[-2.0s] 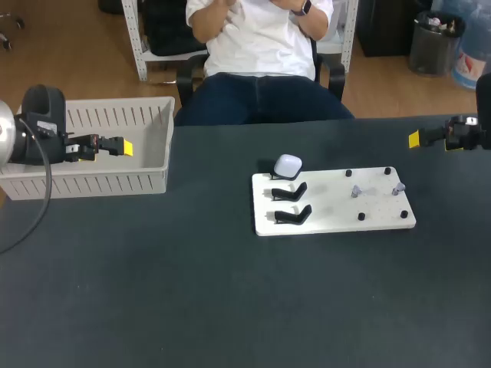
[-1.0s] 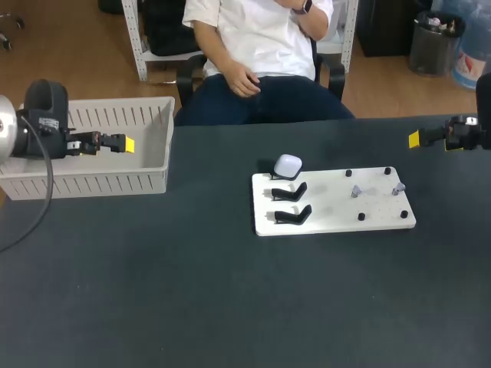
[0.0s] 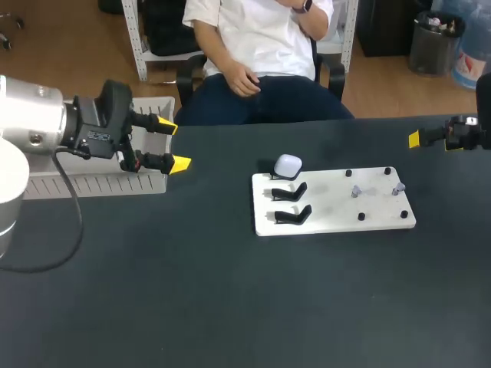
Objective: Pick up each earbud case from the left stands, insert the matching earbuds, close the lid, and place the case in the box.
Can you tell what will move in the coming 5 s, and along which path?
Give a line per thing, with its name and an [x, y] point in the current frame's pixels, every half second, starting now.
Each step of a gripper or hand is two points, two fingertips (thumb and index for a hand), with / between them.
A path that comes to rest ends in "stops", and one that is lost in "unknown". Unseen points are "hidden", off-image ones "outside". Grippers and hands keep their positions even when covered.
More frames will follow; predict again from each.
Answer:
hand on the left: [259, 81]/[260, 90] [257, 70]/[259, 79] [249, 29]/[253, 35] outside outside outside outside outside [252, 1]/[262, 6] stops
robot's left gripper: [174, 130]/[186, 161] [195, 127]/[196, 163] [206, 132]/[205, 166] [240, 136]/[240, 168] [259, 141]/[258, 171] [271, 142]/[271, 170] [285, 149]/[285, 175] [290, 154]/[290, 176] [288, 158]/[288, 175] [290, 164]/[290, 171] [291, 164]/[291, 170]

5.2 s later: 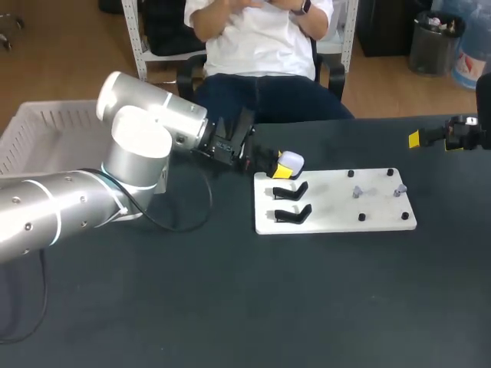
lavender earbud case: [290, 164] [288, 158] [288, 140] [304, 133] [313, 134] [311, 132] [307, 128] [301, 125] [293, 125] stops
hand on the left: [252, 1]/[262, 6] [252, 1]/[262, 6] [252, 1]/[262, 6] [252, 1]/[263, 6] [255, 1]/[263, 8] [235, 26]/[238, 34] [208, 58]/[207, 66] [191, 76]/[186, 86] [206, 49]/[203, 61] outside outside
hand on the right: outside outside outside outside [265, 0]/[252, 2] [255, 20]/[239, 25] [242, 45]/[223, 53] [232, 65]/[211, 76] outside outside outside
robot's left gripper: [291, 166]/[291, 172] [289, 160]/[288, 166] [290, 143]/[289, 149] [304, 133]/[304, 141] [312, 135]/[313, 143] [314, 137]/[315, 146] [316, 141]/[316, 149] [303, 130]/[303, 139] [296, 128]/[297, 137] stops
robot's right gripper: [413, 144]/[446, 146] [413, 144]/[446, 146] [406, 149]/[440, 150] [362, 151]/[396, 149] [339, 150]/[372, 146] [331, 145]/[363, 141] [335, 136]/[368, 132] [375, 143]/[411, 136] [390, 156]/[430, 147] [398, 164]/[441, 153] [398, 168]/[442, 155]

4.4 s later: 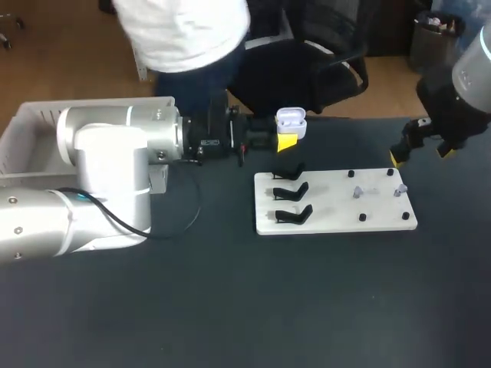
lavender earbud: [401, 189] [401, 189] [401, 189] hidden hidden hidden hidden hidden hidden [406, 133] [393, 128]
robot's right gripper: [399, 164]/[441, 154] [398, 165]/[442, 153] [397, 194]/[436, 175] [388, 202]/[424, 184] [395, 198]/[414, 188] [399, 196]/[413, 188] [402, 193]/[408, 189] [402, 182]/[408, 179] [402, 152]/[409, 149] [401, 138]/[409, 135] [390, 135]/[400, 134]

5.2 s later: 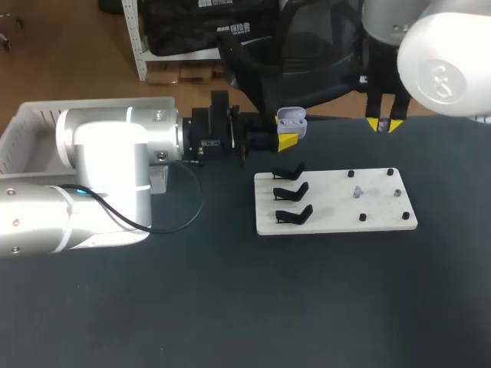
lavender earbud: [384, 126] [376, 123] [367, 121] [339, 115] [314, 112] [303, 114] [298, 115] [295, 116] [296, 118] stops
hand on the left: outside outside outside outside outside outside outside outside outside [167, 78]/[160, 91] [162, 57]/[157, 67]
robot's right gripper: [381, 128]/[391, 129] [368, 122]/[377, 125] [368, 125]/[377, 128] [335, 121]/[343, 125] [314, 113]/[322, 115] [304, 117]/[312, 119] [297, 116]/[304, 118] [297, 119]/[304, 121] [297, 119]/[304, 122] [297, 123]/[305, 125] [293, 121]/[309, 126]

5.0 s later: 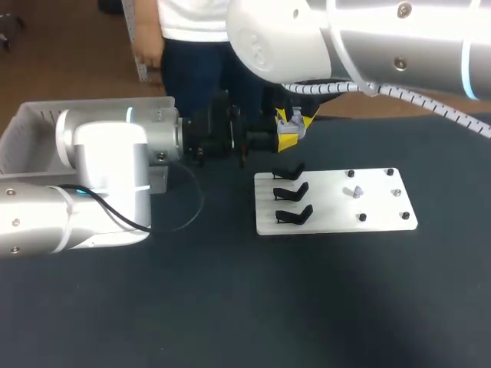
hand on the left: [162, 57]/[157, 67] [179, 54]/[174, 66] [192, 61]/[188, 73] [192, 64]/[188, 75] [182, 63]/[178, 74] [168, 60]/[164, 71] [146, 58]/[141, 67] [137, 61]/[136, 70] [138, 64]/[139, 74] stops
hand on the right: outside outside outside outside outside [283, 27]/[292, 41] [265, 20]/[271, 28] [243, 26]/[247, 37] [224, 23]/[239, 40] [216, 22]/[235, 42] [214, 22]/[234, 42]
robot's right gripper: [293, 121]/[309, 126] [288, 118]/[306, 123] [297, 126]/[314, 131] [288, 116]/[309, 122] [295, 120]/[348, 131] [334, 144]/[387, 155] [353, 175]/[401, 186] [347, 184]/[392, 199] [343, 187]/[385, 203] [349, 189]/[377, 200] [351, 194]/[370, 201]

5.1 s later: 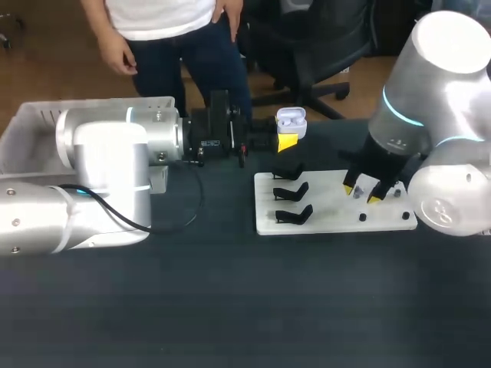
lavender earbud: [357, 191] [357, 189] [356, 187] [356, 186] hidden hidden hidden hidden [303, 124] [297, 118] [295, 118]
hand on the right: [214, 22]/[233, 41] [215, 21]/[233, 40] [216, 20]/[233, 38] [216, 19]/[233, 36] [216, 21]/[233, 38] [227, 18]/[242, 35] outside outside outside outside outside
robot's right gripper: [352, 194]/[370, 201] [353, 194]/[366, 199] [355, 194]/[362, 197] [352, 187]/[360, 190] [348, 174]/[356, 174] [345, 163]/[353, 161] [342, 162]/[350, 160] [313, 142]/[320, 139] [299, 125]/[306, 122] [290, 118]/[297, 115] [291, 120]/[298, 117]

